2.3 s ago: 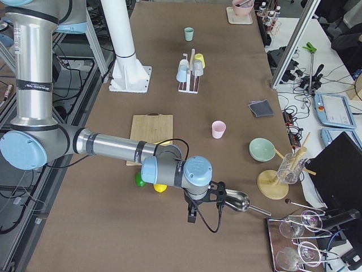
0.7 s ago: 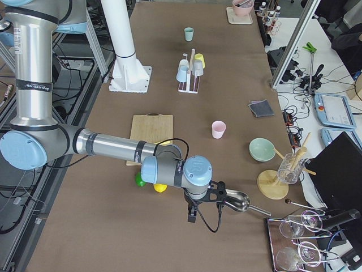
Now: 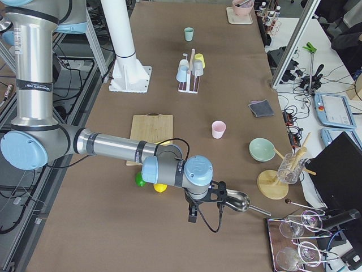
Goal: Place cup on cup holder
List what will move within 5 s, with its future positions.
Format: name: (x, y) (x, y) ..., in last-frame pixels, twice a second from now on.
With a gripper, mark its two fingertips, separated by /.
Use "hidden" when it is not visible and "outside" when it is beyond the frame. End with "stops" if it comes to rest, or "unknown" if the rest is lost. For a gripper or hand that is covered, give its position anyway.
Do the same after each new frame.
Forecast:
robot's left gripper: outside outside outside outside outside outside (203, 0)/(201, 6) (205, 6)/(201, 12) (205, 13)/(200, 19) (201, 25)/(196, 30) (198, 32)/(192, 37)
robot's right gripper: (195, 194)/(193, 216) (196, 194)/(194, 216) (197, 193)/(195, 214) (201, 188)/(200, 210) (211, 179)/(211, 200) (220, 166)/(222, 184) (223, 155)/(227, 171) (234, 141)/(239, 157) (239, 121)/(243, 135) (237, 115)/(242, 128) (240, 118)/(246, 130)

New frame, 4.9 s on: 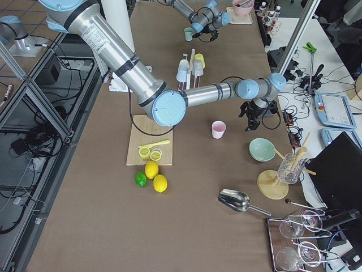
mint green cup: (189, 34) (189, 34) (189, 34) hidden hidden hidden hidden hidden hidden (198, 27) (199, 24)
robot's left gripper: (198, 31)/(192, 36) (197, 32)/(190, 37) (195, 31)/(188, 36) (191, 32)/(184, 37) (191, 30)/(184, 35) (192, 29)/(184, 34) (191, 30)/(184, 34) (190, 30)/(184, 34) (194, 28)/(189, 31) (202, 24)/(196, 27) (203, 20)/(197, 23)
robot's right gripper: (240, 117)/(246, 130) (237, 117)/(243, 129) (230, 120)/(236, 132) (225, 121)/(232, 133) (224, 122)/(231, 133) (223, 122)/(230, 133) (222, 126)/(229, 137) (221, 127)/(229, 137) (220, 127)/(228, 137) (219, 127)/(227, 137) (217, 128)/(225, 139)

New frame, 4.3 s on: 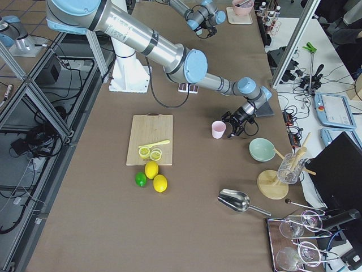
pink cup: (218, 130) (218, 130) (218, 130) (218, 130) (218, 130) (220, 128) (222, 125) (230, 117) (237, 108) (238, 104) (238, 100)
mint green cup: (198, 28) (198, 26) (199, 23) (195, 25) (189, 29) (186, 33) (183, 37) (184, 40) (187, 43) (188, 45) (187, 47)
robot's left gripper: (198, 26)/(193, 29) (204, 21)/(198, 25) (202, 22)/(196, 25) (203, 23)/(196, 26) (196, 29)/(188, 32) (188, 32)/(181, 36) (187, 38)/(180, 42) (188, 41)/(182, 46) (192, 42)/(186, 47) (192, 45)/(187, 50) (192, 48)/(186, 52)
robot's right gripper: (219, 127)/(227, 137) (218, 128)/(226, 138) (216, 128)/(225, 139) (215, 128)/(223, 139) (214, 128)/(222, 138) (214, 130)/(220, 138) (217, 125)/(222, 133) (227, 115)/(233, 123) (233, 108)/(240, 116) (234, 104)/(241, 111) (239, 97)/(245, 104)

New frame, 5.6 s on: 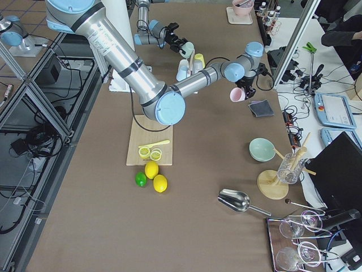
pink cup: (238, 95) (236, 89) (234, 84) (226, 76) (221, 72) hidden hidden hidden hidden hidden hidden
mint green cup: (187, 50) (186, 53) (185, 56) stops
robot's left gripper: (191, 50)/(185, 54) (191, 50)/(185, 54) (190, 50)/(183, 54) (190, 49)/(182, 54) (190, 38)/(182, 43) (194, 32)/(186, 37) (209, 27)/(200, 34) (216, 20)/(209, 27) (214, 9)/(212, 14) outside/(213, 1) outside
robot's right gripper: (239, 92)/(245, 99) (235, 87)/(242, 94) (235, 74)/(242, 81) (229, 66)/(237, 73) (220, 58)/(229, 64) (212, 53)/(221, 58) (207, 54)/(216, 58) (207, 56)/(216, 60) (203, 56)/(211, 61) (199, 56)/(208, 60) (198, 56)/(207, 61)

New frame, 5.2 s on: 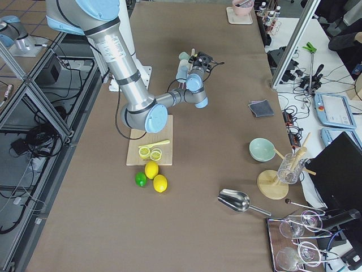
robot's right gripper: (198, 56)/(207, 61) (196, 56)/(205, 60) (196, 57)/(205, 61) (196, 57)/(205, 61) (196, 57)/(205, 61) (194, 56)/(206, 61) (195, 54)/(208, 60) (211, 57)/(224, 63) (231, 64)/(242, 73) (236, 79)/(245, 90) (229, 92)/(235, 104)

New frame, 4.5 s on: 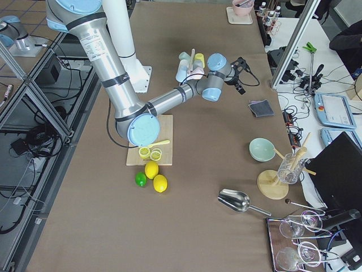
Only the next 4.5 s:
robot's right gripper: (236, 80)/(244, 91) (228, 93)/(234, 105) (215, 105)/(218, 118) (206, 128)/(208, 142) (200, 152)/(201, 168) (195, 166)/(193, 185) (190, 170)/(188, 190) stops

